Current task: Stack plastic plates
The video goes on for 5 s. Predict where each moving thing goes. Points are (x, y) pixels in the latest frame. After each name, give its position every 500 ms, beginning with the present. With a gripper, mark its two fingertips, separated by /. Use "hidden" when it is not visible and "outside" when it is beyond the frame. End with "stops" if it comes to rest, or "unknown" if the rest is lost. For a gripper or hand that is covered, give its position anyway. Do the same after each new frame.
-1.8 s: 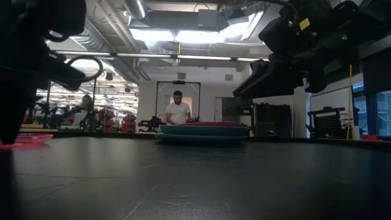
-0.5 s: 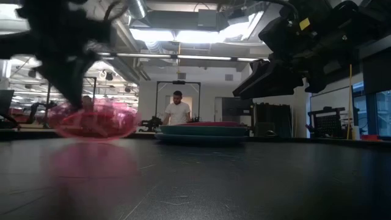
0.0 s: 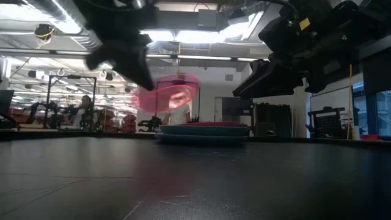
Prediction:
translucent pink plate: (166, 94) (199, 99) hidden hidden hidden hidden hidden hidden hidden hidden hidden
left gripper: (152, 90)/(153, 88) (191, 98)/(193, 96) (148, 93)/(145, 91) (106, 88)/(97, 86) (63, 83)/(49, 81) outside outside outside outside outside (51, 110)/(51, 107)

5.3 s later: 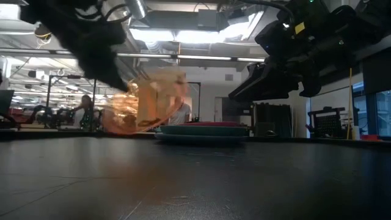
translucent orange plate: (145, 103) (168, 103) (191, 103) (187, 120) (186, 123) (186, 123) hidden hidden hidden hidden hidden
left gripper: (126, 92)/(128, 90) (147, 96)/(148, 94) (167, 100)/(169, 98) (166, 93)/(171, 89) (163, 89)/(168, 86) (180, 117)/(183, 115) (197, 126)/(200, 124) (197, 101)/(200, 100) (182, 67)/(184, 64) (152, 59)/(154, 55) (128, 55)/(129, 50)
right gripper: (235, 100)/(229, 96) (236, 101)/(229, 96) (236, 101)/(229, 97) (236, 101)/(229, 97) (235, 100)/(228, 96) (237, 103)/(230, 99) (237, 104)/(230, 100) (235, 98)/(228, 94) (238, 79)/(234, 76) (242, 77)/(239, 73) (254, 74)/(252, 71)

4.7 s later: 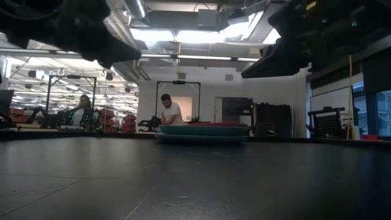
left gripper: (139, 59)/(141, 54) (120, 52)/(121, 47) (113, 45)/(113, 41) (109, 45)/(110, 41) (106, 44)/(106, 40) (105, 45)/(105, 41) (119, 37)/(119, 33) (159, 45)/(160, 40) (182, 38)/(183, 33) (189, 41)/(190, 36) (190, 42)/(192, 36)
right gripper: (243, 78)/(241, 74) (261, 72)/(260, 68) (282, 64)/(280, 61) (300, 59)/(299, 55) (305, 62)/(303, 58) stops

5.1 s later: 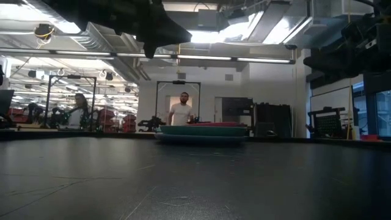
left gripper: (190, 42)/(192, 36) (190, 42)/(192, 36) (198, 52)/(200, 46) (208, 64)/(211, 59) (186, 39)/(189, 34) (172, 51)/(174, 46) (167, 40)/(168, 35) (162, 35)/(163, 30) (156, 34)/(157, 30) (146, 38)/(147, 33) (129, 47)/(129, 42)

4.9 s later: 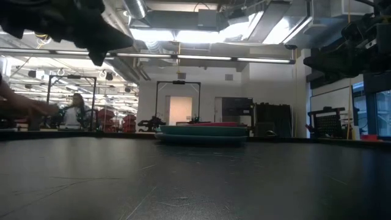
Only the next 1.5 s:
left gripper: (133, 45)/(133, 40) (114, 53)/(114, 48) (104, 44)/(104, 39) (97, 37)/(97, 32)

